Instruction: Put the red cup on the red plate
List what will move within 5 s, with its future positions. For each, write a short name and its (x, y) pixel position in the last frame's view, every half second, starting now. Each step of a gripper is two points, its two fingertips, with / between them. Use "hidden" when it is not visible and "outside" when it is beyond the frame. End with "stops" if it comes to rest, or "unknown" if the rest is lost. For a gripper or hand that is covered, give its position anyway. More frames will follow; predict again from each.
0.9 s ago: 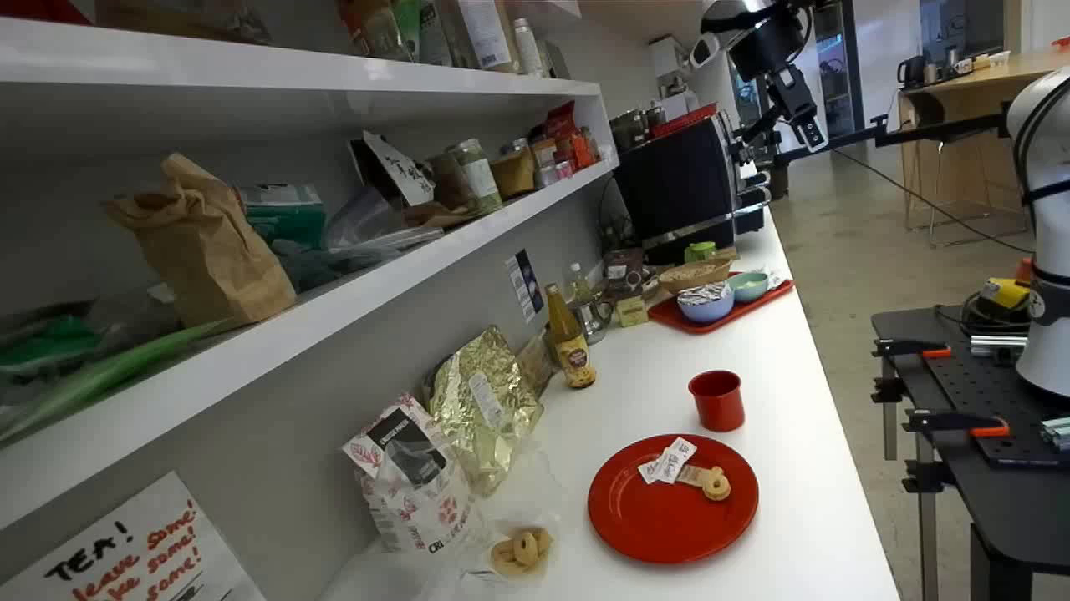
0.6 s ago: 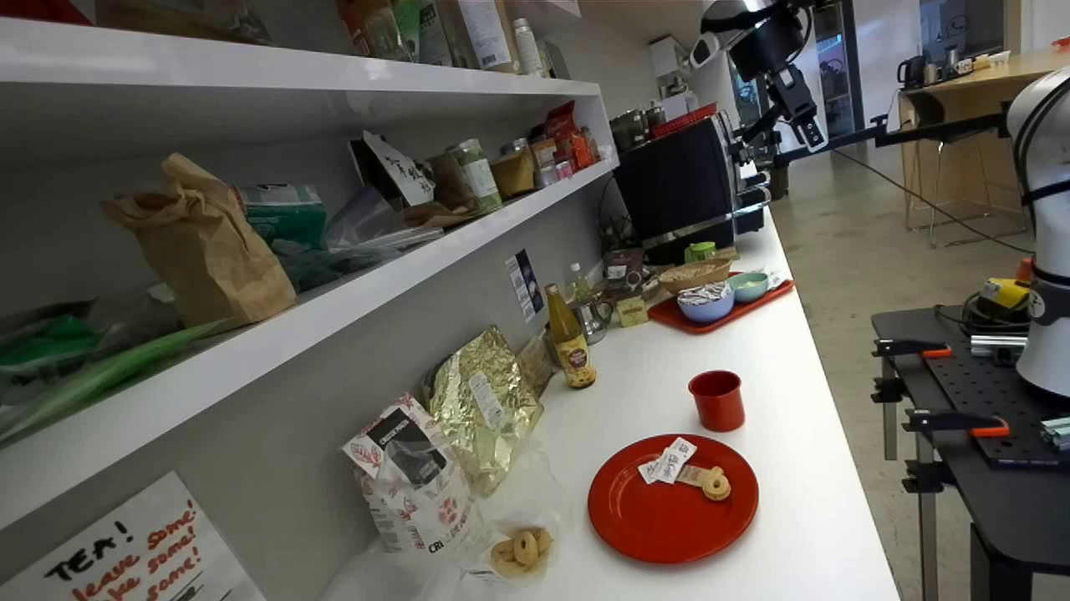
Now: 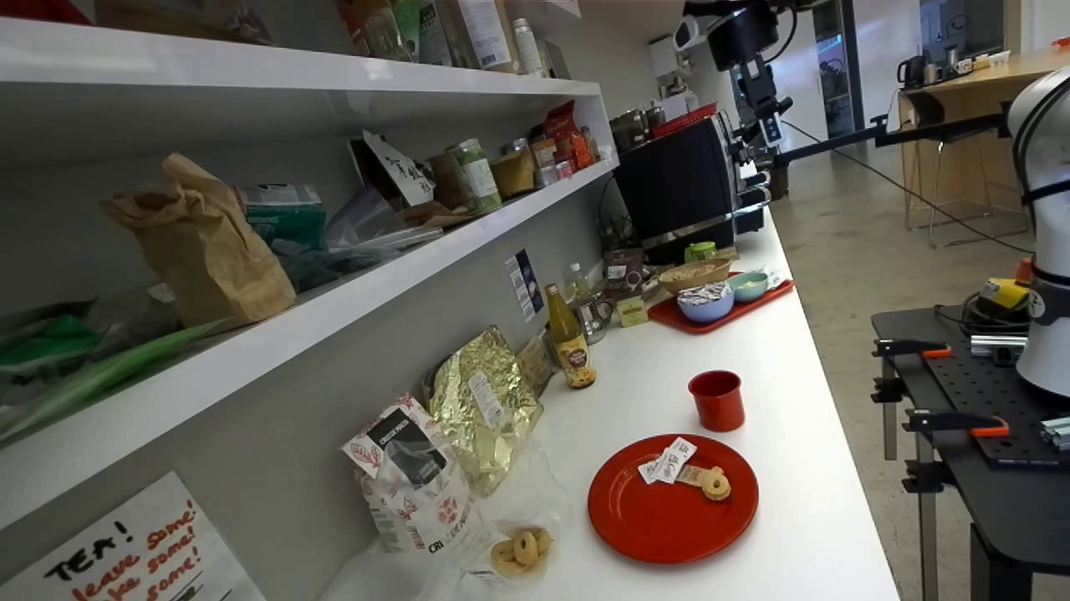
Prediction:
gripper: (773, 140)/(776, 147) (714, 188)/(705, 198) (719, 261)/(707, 278) (717, 282)/(702, 300) (720, 312)/(707, 333) (738, 337)/(723, 362) (735, 343)/(712, 365) (726, 343)/(702, 367) (732, 351)/(713, 380) (729, 352)/(711, 381) (724, 362)/(713, 380)

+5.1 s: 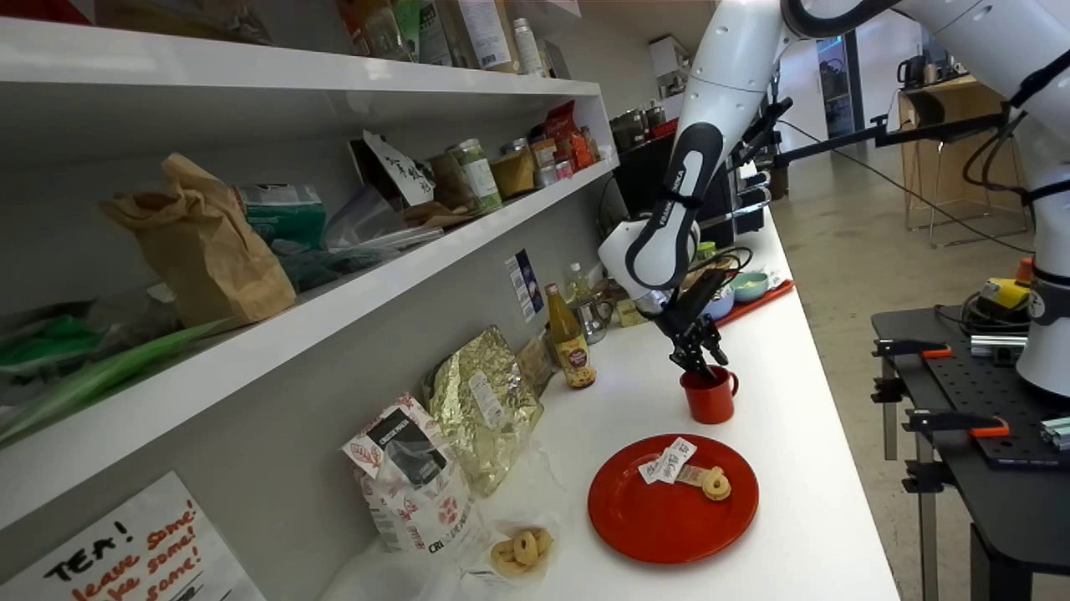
red cup: (709, 396) (713, 388) (704, 372) (679, 354) (662, 371) (645, 392) (646, 419) (662, 447) (673, 469) (672, 482) (663, 489)
gripper: (724, 363)/(714, 379) (723, 371)/(722, 373) (715, 358)/(713, 360) (689, 335)/(687, 337) (671, 349)/(671, 352) (649, 368)/(648, 371) (649, 393)/(648, 396) (672, 426)/(672, 429) (678, 441)/(677, 444) (684, 462)/(683, 465) (672, 464)/(671, 467)

